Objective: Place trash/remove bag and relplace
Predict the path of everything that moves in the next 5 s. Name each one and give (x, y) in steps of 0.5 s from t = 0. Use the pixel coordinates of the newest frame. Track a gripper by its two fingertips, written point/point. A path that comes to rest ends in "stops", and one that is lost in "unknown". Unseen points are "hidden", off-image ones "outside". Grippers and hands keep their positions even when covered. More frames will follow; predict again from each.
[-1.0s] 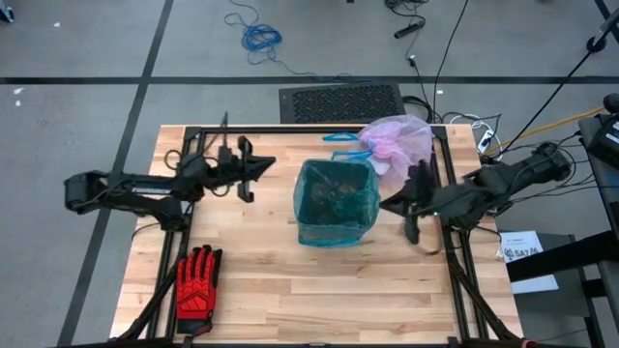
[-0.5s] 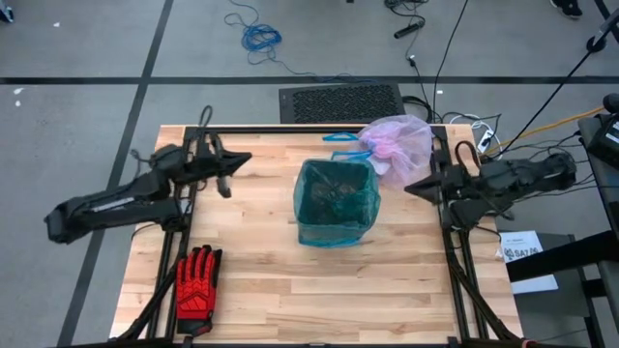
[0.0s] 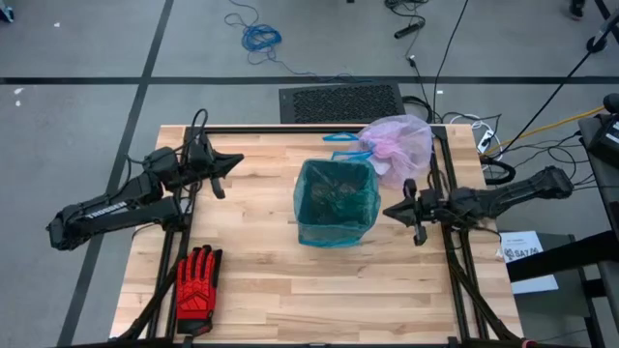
robot's left gripper: (246, 158)/(246, 158) (247, 168)/(247, 168) (247, 170)/(247, 170) (246, 174)/(246, 174) (235, 171)/(235, 171) (243, 177)/(243, 177) (237, 178)/(237, 178) (238, 179)/(238, 179) (243, 180)/(243, 180) stops
robot's right gripper: (383, 211)/(383, 211) (374, 214)/(374, 214) (365, 215)/(365, 215) (367, 218)/(367, 218) (375, 210)/(375, 210) (388, 204)/(388, 204) (389, 198)/(389, 198) stops

